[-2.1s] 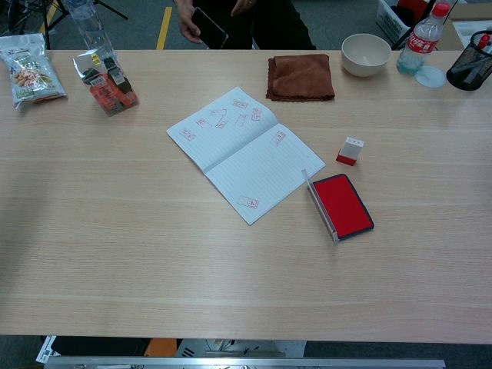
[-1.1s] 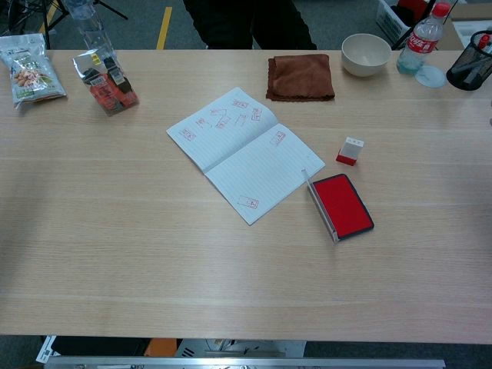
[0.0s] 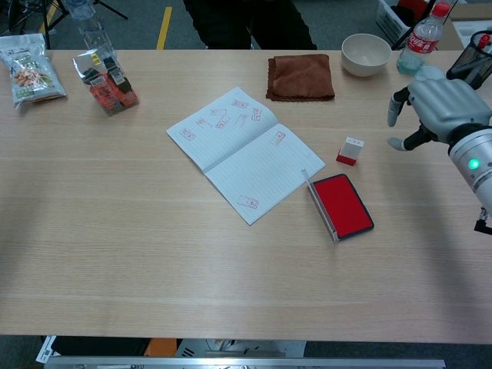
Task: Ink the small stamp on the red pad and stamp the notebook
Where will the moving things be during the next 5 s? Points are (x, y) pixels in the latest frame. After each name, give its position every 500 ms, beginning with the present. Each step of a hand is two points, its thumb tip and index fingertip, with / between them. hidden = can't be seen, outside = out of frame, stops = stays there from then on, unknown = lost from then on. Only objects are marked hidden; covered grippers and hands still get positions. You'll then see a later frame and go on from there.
small white and red stamp: (350, 151) (349, 151) (349, 151) (349, 151) (351, 149) (349, 148) (347, 148) (344, 149) (342, 163) (340, 182) (336, 186)
five-fingered robot hand: (389, 141)/(391, 125) (370, 145)/(371, 128) (357, 149)/(358, 132) (354, 150)/(356, 134) (354, 149)/(357, 135) (350, 149)/(353, 136) (348, 148)/(350, 137) (346, 150)/(345, 138) (345, 163)/(342, 149) (343, 182)/(339, 169) (339, 186)/(335, 174)

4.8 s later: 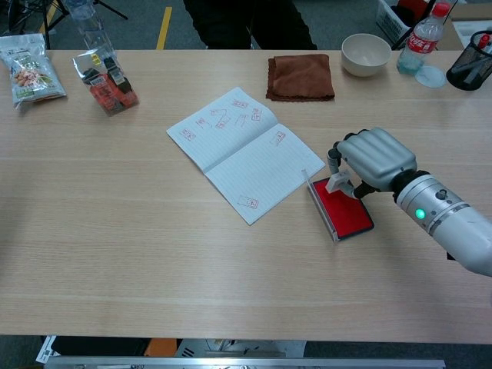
small white and red stamp: (336, 185) (335, 187) (337, 178) (328, 152) (307, 145) (296, 150) (294, 151) (294, 151) (296, 149) (309, 127) (356, 135)
five-fingered robot hand: (340, 185)/(335, 173) (339, 187)/(335, 174) (340, 178)/(336, 166) (332, 153)/(328, 140) (310, 146)/(307, 133) (298, 151)/(295, 138) (296, 153)/(292, 139) (296, 153)/(292, 140) (298, 152)/(294, 138) (311, 129)/(308, 115) (357, 137)/(355, 123)

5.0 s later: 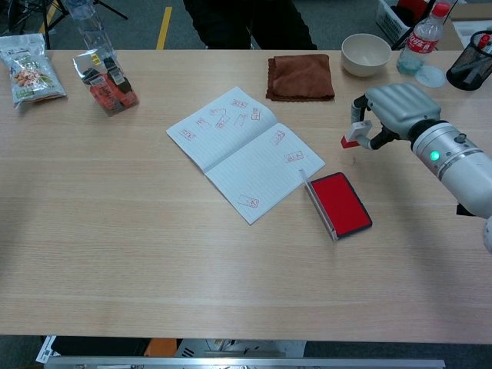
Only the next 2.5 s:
small white and red stamp: (356, 135) (359, 152) (357, 153) stops
five-fingered robot hand: (357, 137)/(355, 123) (361, 155)/(359, 141) (360, 154)/(356, 141) (362, 148)/(357, 135) (385, 127)/(378, 112) (447, 95)/(440, 85)
human hand on the left: outside outside outside outside (204, 15)/(206, 19) (184, 42)/(178, 43)
human hand on the right: outside outside (265, 3)/(270, 7) outside (254, 6)/(260, 11) (241, 4)/(245, 11)

